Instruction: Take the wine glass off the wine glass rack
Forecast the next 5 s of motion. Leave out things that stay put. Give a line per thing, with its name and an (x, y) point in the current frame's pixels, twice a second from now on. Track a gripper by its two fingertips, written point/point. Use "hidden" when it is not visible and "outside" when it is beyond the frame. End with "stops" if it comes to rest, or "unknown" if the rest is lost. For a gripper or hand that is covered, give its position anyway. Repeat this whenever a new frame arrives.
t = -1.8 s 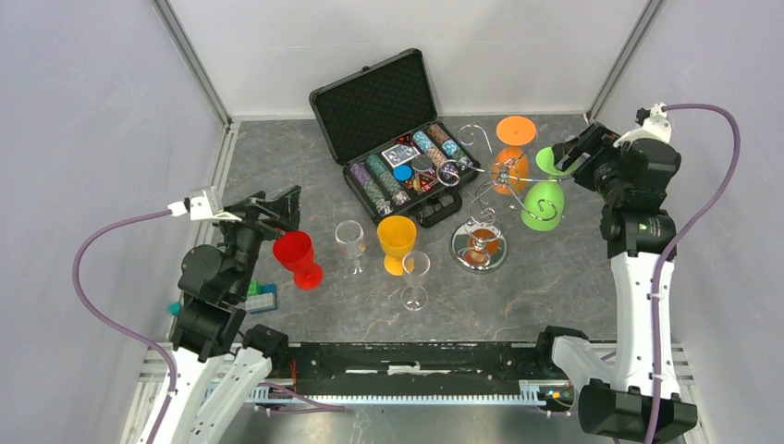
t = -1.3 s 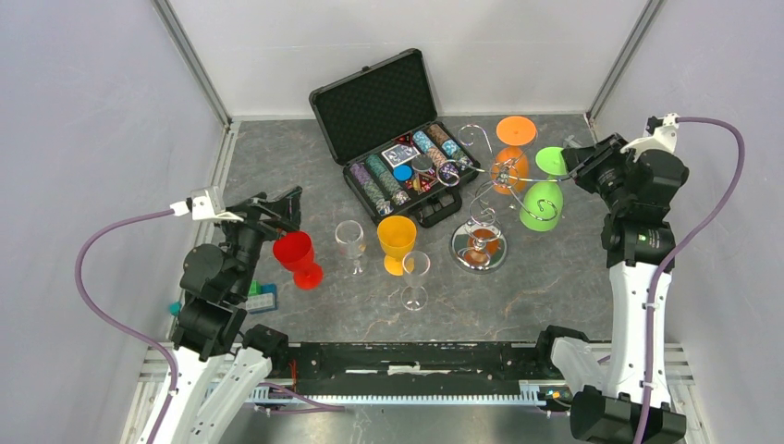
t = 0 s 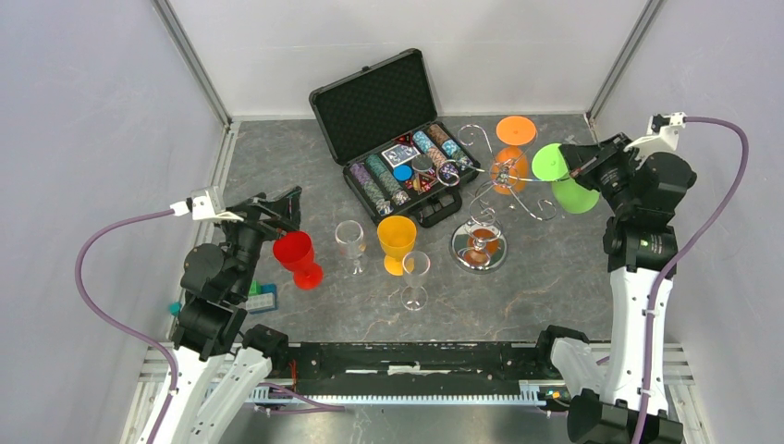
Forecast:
green wine glass: (566, 178) (572, 181) (561, 181) (554, 171) (567, 135) (570, 98) (519, 120) (469, 136) (437, 148) (429, 156) (425, 159)
robot's left gripper: (265, 192)/(297, 185) (265, 192)/(297, 185) (267, 191)/(299, 184) (267, 191)/(299, 184) (288, 190)/(317, 185) (336, 171)/(354, 172) (379, 147)/(377, 151) (394, 147)/(393, 152) (385, 155)/(386, 155) (381, 163)/(380, 163) (382, 167)/(379, 168)
robot's right gripper: (565, 146)/(565, 146) (578, 144)/(578, 144) (568, 152)/(568, 152) (563, 140)/(563, 140) (589, 100)/(589, 100) (603, 70)/(603, 70) (584, 93)/(584, 93) (503, 104)/(503, 104) (472, 121)/(472, 121) (487, 126)/(487, 126) (483, 127)/(483, 127)

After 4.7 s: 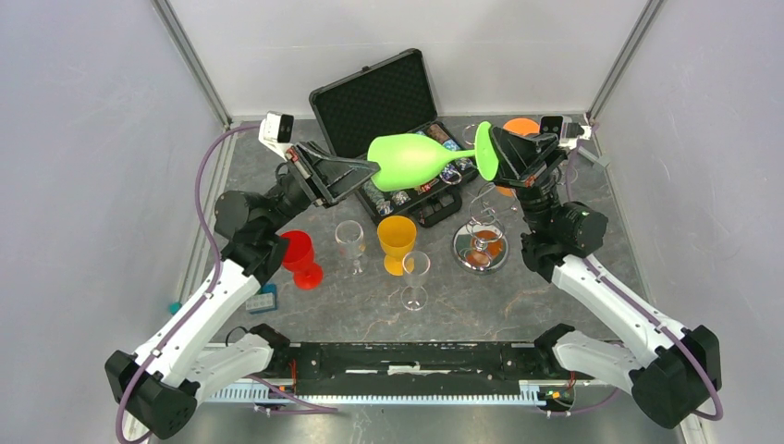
green wine glass: (429, 158) (422, 160) (374, 148) (334, 179) (335, 226) (351, 265) (353, 278) (358, 280) stops
robot's left gripper: (380, 164)/(379, 165) (380, 172)/(380, 172) (344, 171)/(344, 171) (306, 188)/(306, 188) (326, 243)/(326, 243) (341, 270)/(341, 270) (360, 280)/(360, 280) (367, 283)/(368, 285) (355, 264)/(376, 290) (344, 230)/(371, 261) (343, 230)/(371, 260)
robot's right gripper: (486, 126)/(486, 126) (482, 128)/(482, 128) (447, 117)/(438, 122) (471, 116)/(482, 121) (486, 117)/(510, 118) (485, 120)/(510, 118) (482, 120)/(506, 118) (480, 121)/(505, 120) (479, 122)/(505, 121) (521, 89)/(548, 96) (532, 116)/(550, 124)

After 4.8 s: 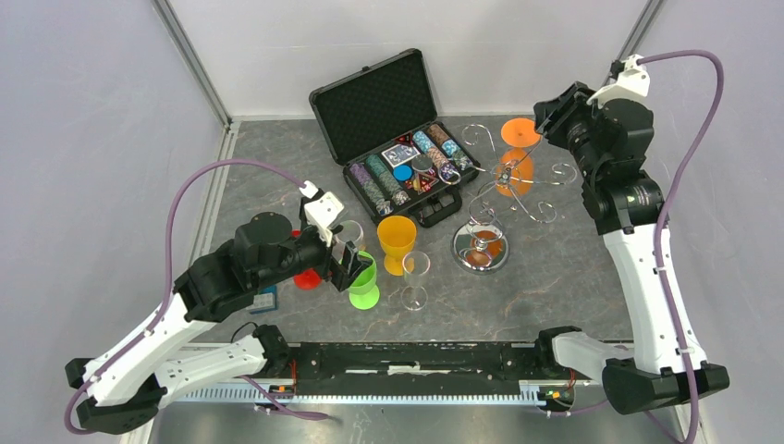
orange wine glass: (518, 157) (521, 158) (523, 159) (525, 159) (529, 142) (533, 142) (526, 144) (511, 138) (498, 116) (490, 98) (484, 99)
robot's left gripper: (343, 229)/(371, 259) (342, 230)/(370, 260) (340, 229)/(368, 260) (341, 230)/(369, 261) (341, 230)/(368, 261) (340, 230)/(368, 261) (340, 227)/(368, 258) (339, 227)/(368, 257) (338, 223)/(367, 252) (347, 210)/(379, 230) (385, 167)/(407, 171)
robot's right gripper: (539, 104)/(555, 110) (531, 123)/(548, 130) (526, 126)/(538, 132) (528, 129)/(531, 132) (534, 128)/(534, 128) (547, 127)/(547, 127) (536, 134)/(536, 134) (519, 128)/(519, 128) (516, 111)/(516, 111) (510, 97)/(510, 97) (520, 112)/(520, 112)

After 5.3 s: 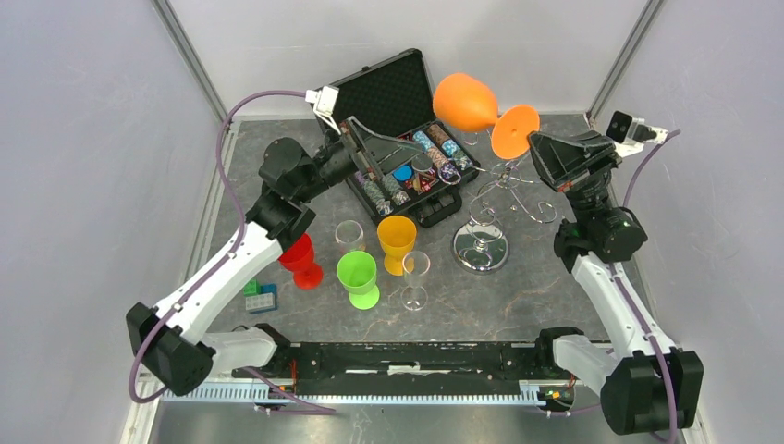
orange wine glass: (484, 114) (475, 130) (469, 130) (470, 131) (463, 136) (450, 144) (410, 157) (318, 179) (290, 221) (295, 247) (301, 262)
robot's left gripper: (412, 144)/(423, 147) (430, 132)/(432, 141) (431, 133)/(434, 140) (416, 129)/(424, 134) (428, 128)/(423, 128) (417, 137)/(417, 137) (400, 149)/(400, 149) (308, 174)/(308, 174) (284, 227)/(284, 227) (294, 255)/(294, 255) (304, 259)/(304, 259)
robot's right gripper: (529, 131)/(529, 131) (520, 145)/(520, 145) (509, 140)/(509, 140) (514, 142)/(514, 142) (516, 145)/(516, 145) (511, 147)/(510, 147) (500, 141)/(492, 144) (499, 136)/(502, 140) (500, 135)/(508, 140) stops

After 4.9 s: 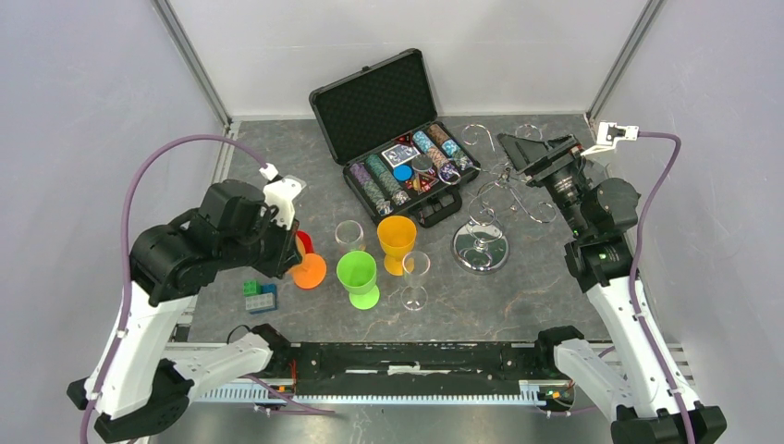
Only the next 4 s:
orange wine glass: (301, 261) (301, 267) (304, 280) stops
robot's left gripper: (301, 258)/(301, 258) (315, 258)/(315, 258) (319, 274)/(319, 274) (320, 271)/(322, 271) (320, 276)/(324, 277) (315, 264)/(328, 267) (288, 221)/(329, 230) (226, 204)/(268, 202) (196, 223)/(236, 219)
robot's right gripper: (501, 134)/(511, 140) (505, 134)/(515, 140) (512, 133)/(522, 139) (513, 133)/(523, 139) (513, 133)/(523, 139) (513, 133)/(523, 139) (518, 142)/(542, 141) (620, 164)/(672, 179) (668, 204)/(719, 234)

